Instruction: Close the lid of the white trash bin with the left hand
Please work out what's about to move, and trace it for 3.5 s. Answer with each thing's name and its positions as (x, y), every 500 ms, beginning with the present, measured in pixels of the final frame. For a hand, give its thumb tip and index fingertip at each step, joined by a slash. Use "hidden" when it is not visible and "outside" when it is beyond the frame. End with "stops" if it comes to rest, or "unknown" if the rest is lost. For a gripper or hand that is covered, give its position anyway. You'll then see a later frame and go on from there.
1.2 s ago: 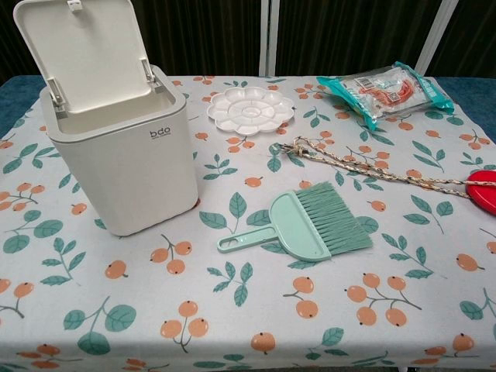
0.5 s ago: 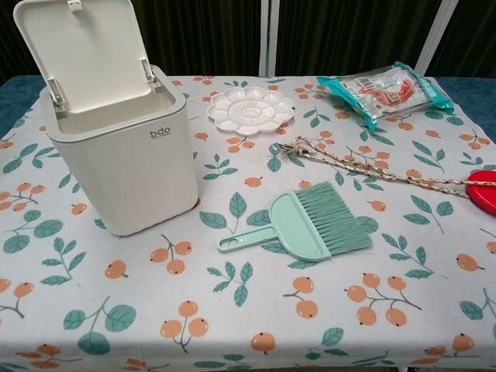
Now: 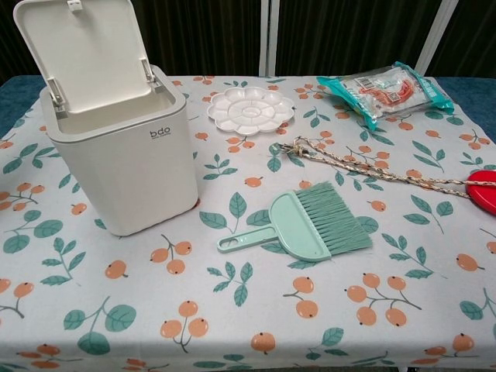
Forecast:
white trash bin lid: (89, 51) (89, 51) (93, 59) (103, 79) (111, 96) (113, 100) stops
left robot hand: outside outside (33, 62)/(98, 23) (41, 78)/(115, 41) (61, 141)/(122, 68) (70, 177)/(126, 82) (76, 194)/(131, 93) (31, 134)/(26, 41)

